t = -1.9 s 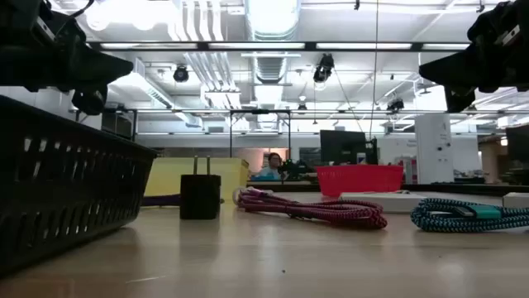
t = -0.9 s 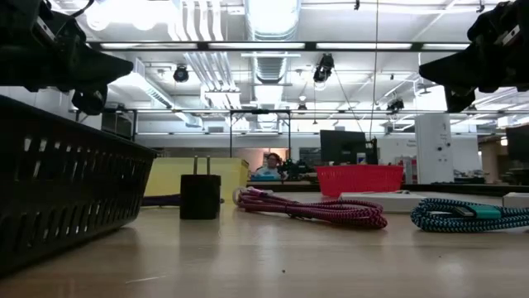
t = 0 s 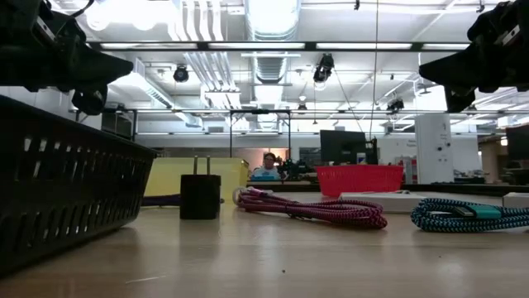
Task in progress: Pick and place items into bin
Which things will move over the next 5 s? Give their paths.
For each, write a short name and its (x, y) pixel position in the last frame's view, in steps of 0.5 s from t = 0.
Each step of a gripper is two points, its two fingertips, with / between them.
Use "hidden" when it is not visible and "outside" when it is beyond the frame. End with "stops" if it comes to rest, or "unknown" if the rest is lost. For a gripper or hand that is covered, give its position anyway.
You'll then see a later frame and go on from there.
robot's left gripper: (128, 72)/(128, 72) (128, 72)/(128, 72) (128, 72)/(128, 72) (129, 63)/(129, 63) (128, 29)/(124, 19) (122, 13)/outside stops
robot's right gripper: (417, 73)/(417, 73) (417, 73)/(417, 73) (416, 65)/(416, 65) (419, 32)/(419, 32) (420, 23)/(417, 31) outside (413, 2)/(407, 18) (480, 54)/(456, 65) (517, 121)/(482, 127) outside/(491, 170) outside/(492, 186)

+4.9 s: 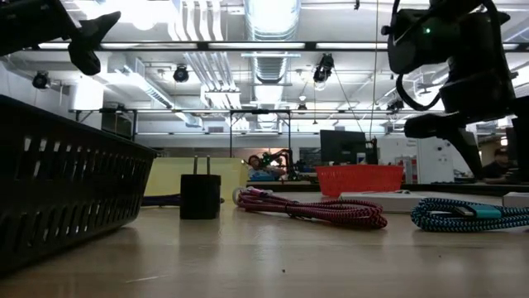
flat white box: (521, 200) (521, 200) (521, 200) (523, 201) (526, 201) (507, 187) (442, 157) (375, 137) (357, 147) (360, 163) hidden
robot's right gripper: (527, 181)/(489, 183) outside/(515, 198) outside/(495, 194) (527, 200)/(494, 200) outside/(517, 206) (517, 198)/(517, 198) (417, 152)/(417, 152) (351, 125)/(351, 125) (349, 139)/(349, 139) (355, 160)/(355, 160) (356, 159)/(352, 156)

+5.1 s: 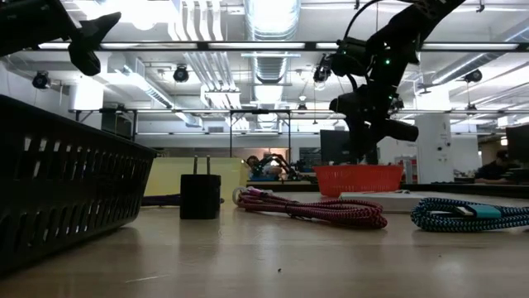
robot's right gripper: (356, 158)/(351, 155) (339, 125)/(339, 123) (338, 91)/(343, 95) (365, 88)/(378, 98) (376, 106)/(403, 112) (393, 162)/(426, 160) (405, 194)/(441, 188) (403, 201)/(439, 195) (411, 206)/(432, 203) (427, 214)/(437, 212) (437, 214)/(437, 214)

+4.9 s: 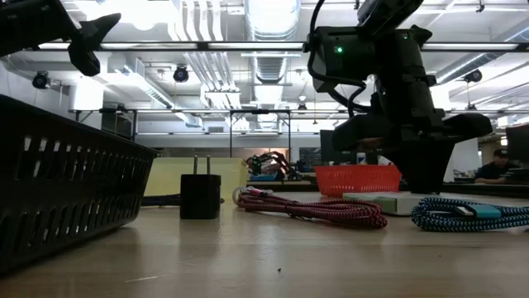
white box with green edge: (392, 204) (385, 176) (378, 149) (371, 122) (362, 141) hidden hidden hidden hidden hidden hidden
robot's right gripper: (436, 214)/(437, 214) (411, 182)/(411, 182) (379, 120)/(379, 121) (362, 120)/(362, 120) (353, 138)/(353, 138) (344, 153)/(344, 153) (342, 153)/(342, 153) (345, 154)/(339, 152) (343, 148)/(337, 145) (303, 92)/(305, 97) (335, 31)/(323, 52)

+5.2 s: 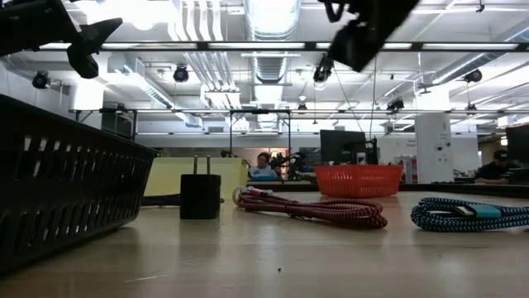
teal braided cable: (479, 216) (479, 216) (479, 216) (479, 216) (482, 217) (458, 207) (339, 144) (274, 81) (245, 51) (240, 43) (239, 40)
pink braided cable: (311, 209) (311, 209) (311, 209) (311, 209) (311, 209) (307, 208) (290, 208) stops
robot's left gripper: (124, 20)/outside (124, 20)/outside (124, 20)/outside (124, 20)/outside (124, 20)/outside (124, 20)/outside (124, 19)/outside (136, 28)/(130, 4) (162, 27)/(160, 5) (197, 27)/(198, 6) (229, 32)/(233, 12)
robot's right gripper: (382, 48)/(364, 72) outside/(495, 110) outside outside outside outside (329, 147)/(329, 147) (250, 73)/(250, 74) (239, 52)/(239, 53) (236, 47)/(236, 48) (237, 52)/(237, 53)

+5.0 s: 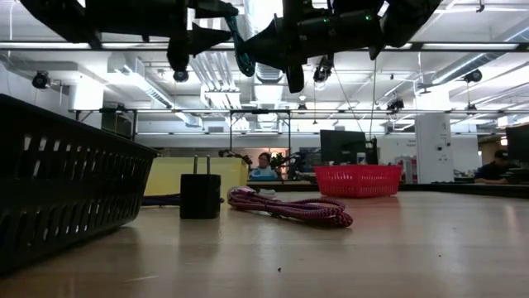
teal braided cable: (239, 40) (238, 40) (234, 54) (227, 77) (217, 104) (199, 131) (191, 147) hidden hidden hidden hidden
robot's left gripper: (229, 32)/(233, 12) (242, 42)/(246, 27) (242, 34)/(243, 33) (238, 55)/(238, 55) (229, 97)/(229, 96) (208, 131)/(209, 131) (198, 142)/(199, 141) (196, 139)/(204, 134) (194, 99)/(203, 88) (190, 82)/(198, 70) (190, 82)/(198, 70)
robot's right gripper: (237, 52)/(237, 53) (237, 52)/(237, 52) (236, 53)/(237, 54) (246, 87)/(248, 91) (265, 113)/(267, 117) (265, 114)/(267, 117) (265, 114)/(267, 117) (265, 114)/(267, 117) (268, 115)/(270, 122) (281, 159)/(273, 154) (262, 192)/(254, 186)

